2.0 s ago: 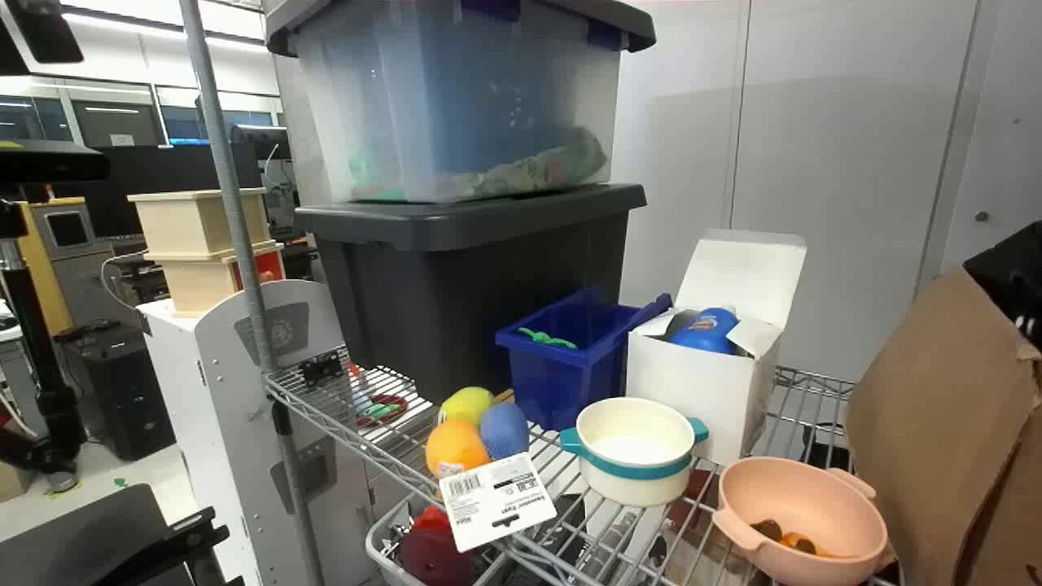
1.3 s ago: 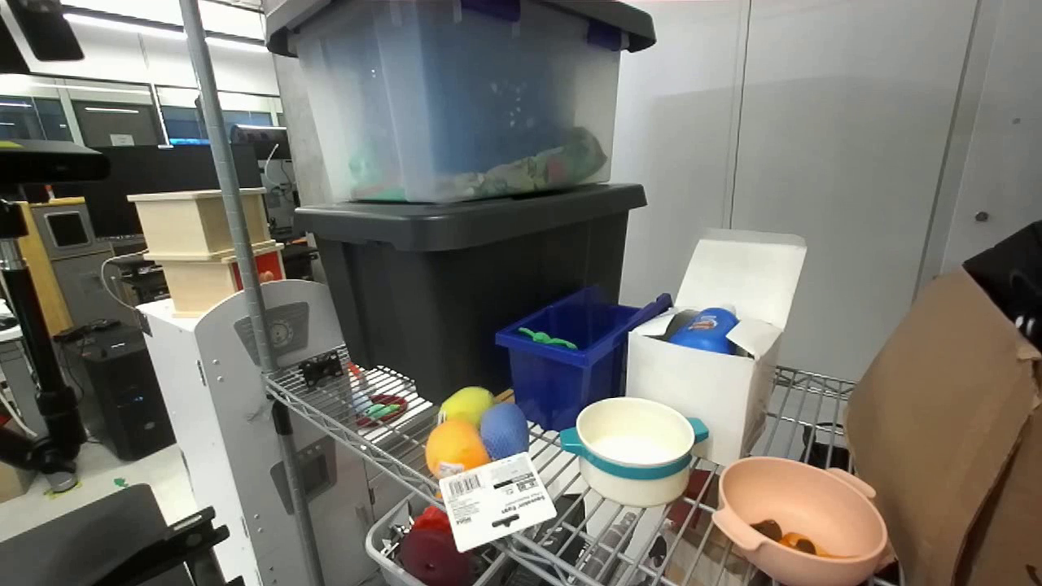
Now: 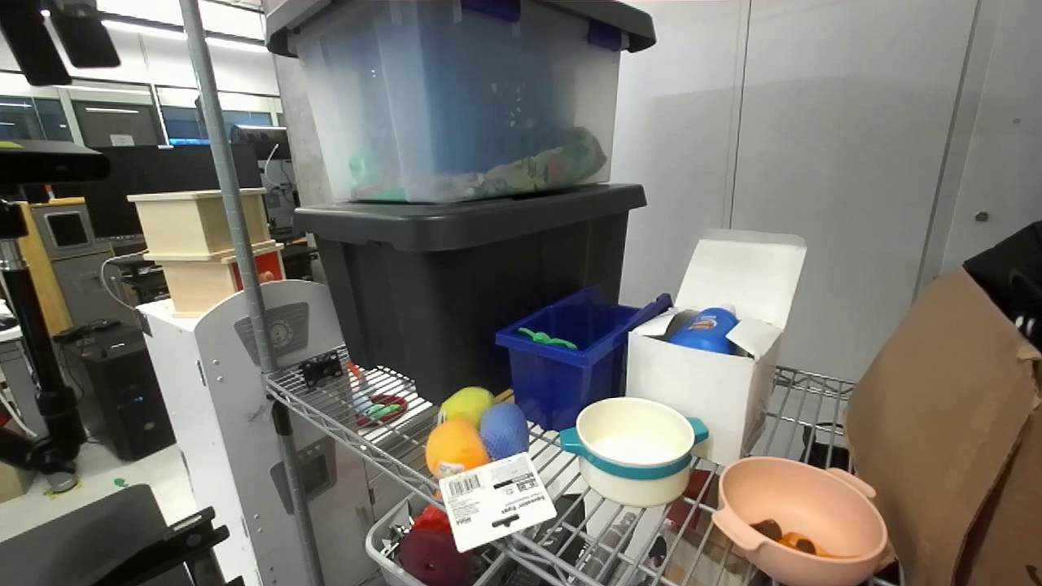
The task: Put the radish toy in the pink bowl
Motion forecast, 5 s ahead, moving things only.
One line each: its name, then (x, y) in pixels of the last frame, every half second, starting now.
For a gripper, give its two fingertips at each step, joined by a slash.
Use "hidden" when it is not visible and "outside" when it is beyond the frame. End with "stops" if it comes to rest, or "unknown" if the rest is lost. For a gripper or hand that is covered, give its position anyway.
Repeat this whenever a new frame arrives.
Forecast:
gripper: (97, 63)/(55, 82) (174, 56)/(137, 89) (253, 101)/(212, 125) (350, 259)/(295, 246) (414, 384)/(353, 349) (470, 466)/(400, 425) (507, 479)/(433, 440) (530, 430)/(462, 402) (553, 394)/(488, 374) (573, 370)/(511, 356) (584, 345)/(523, 334)

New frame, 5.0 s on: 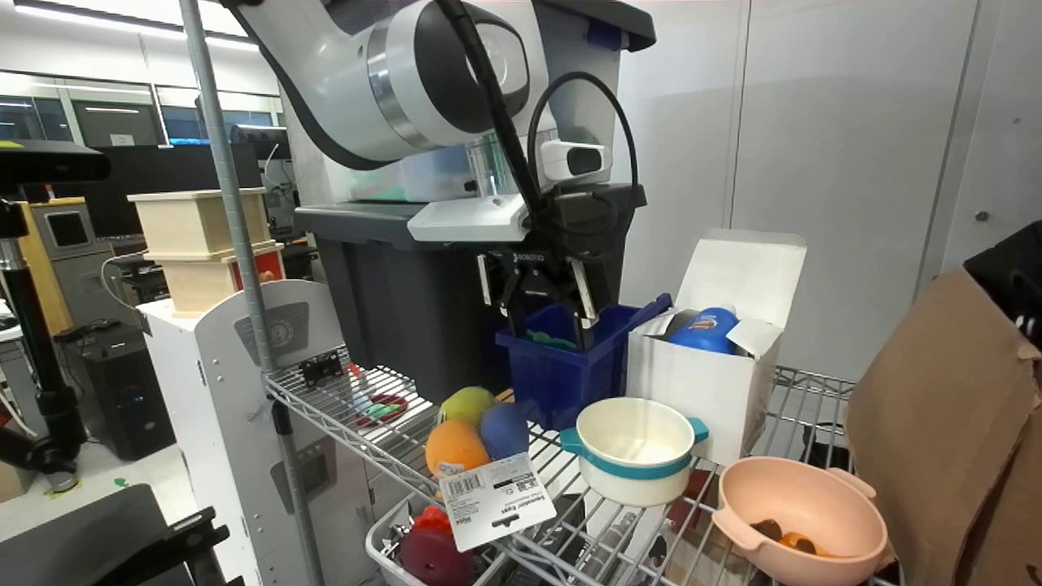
pink radish plush toy with green leaves: (552, 358) (552, 358) (552, 358) (552, 358) (552, 358) (552, 358) (555, 358) (569, 347) (583, 336) (597, 316) (610, 276)
gripper: (584, 345)/(523, 334) (573, 351)/(514, 340) (567, 338)/(510, 329) (573, 327)/(515, 319) (574, 337)/(517, 328) (582, 340)/(526, 330) (577, 352)/(537, 344) (564, 348)/(555, 347) (580, 338)/(576, 337) (605, 300)/(600, 299) (611, 252)/(606, 251)

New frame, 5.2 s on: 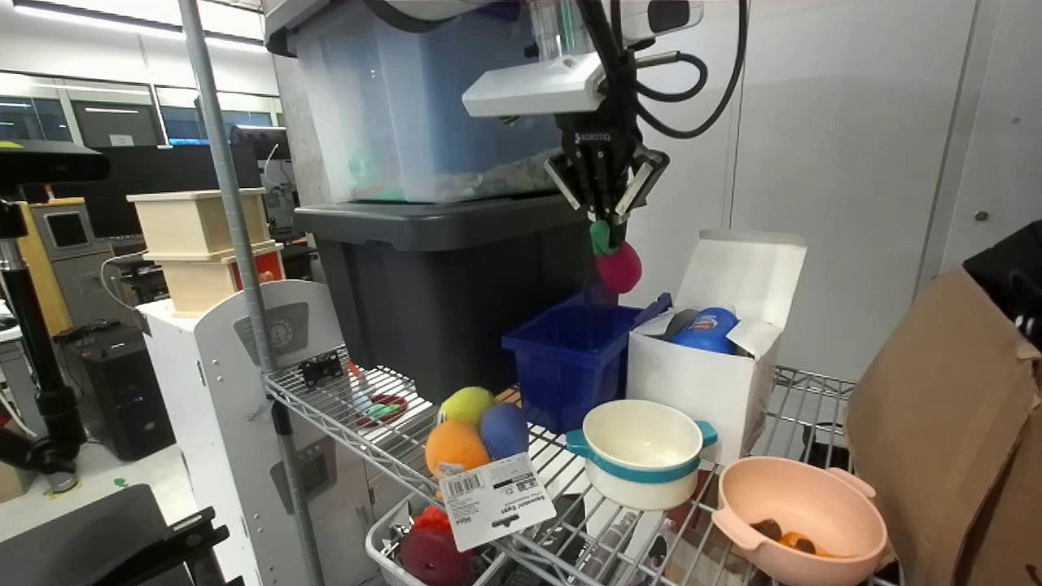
pink radish plush toy with green leaves: (615, 260) (667, 268) (718, 280) (762, 342) (780, 365) (800, 356) (804, 455) (797, 472) (788, 475) (780, 479) (780, 479)
gripper: (616, 243)/(611, 242) (669, 248)/(663, 247) (720, 261)/(713, 260) (767, 324)/(759, 322) (782, 345)/(773, 342) (802, 335)/(793, 332) (862, 348)/(797, 330) (908, 330)/(780, 299) (917, 325)/(785, 295) (899, 361)/(768, 323) (881, 369)/(752, 328)

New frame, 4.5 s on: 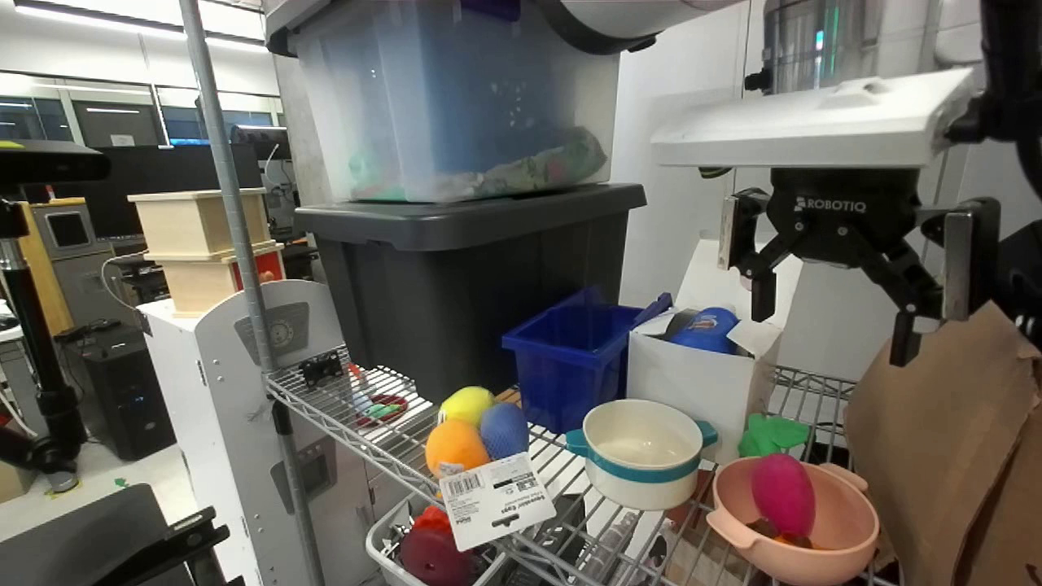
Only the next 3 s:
gripper: (900, 359)/(769, 321) (883, 369)/(754, 328) (840, 334)/(716, 300) (726, 319)/(619, 289) (622, 292)/(528, 268) (483, 253)/(396, 238) (410, 179)/(323, 178)

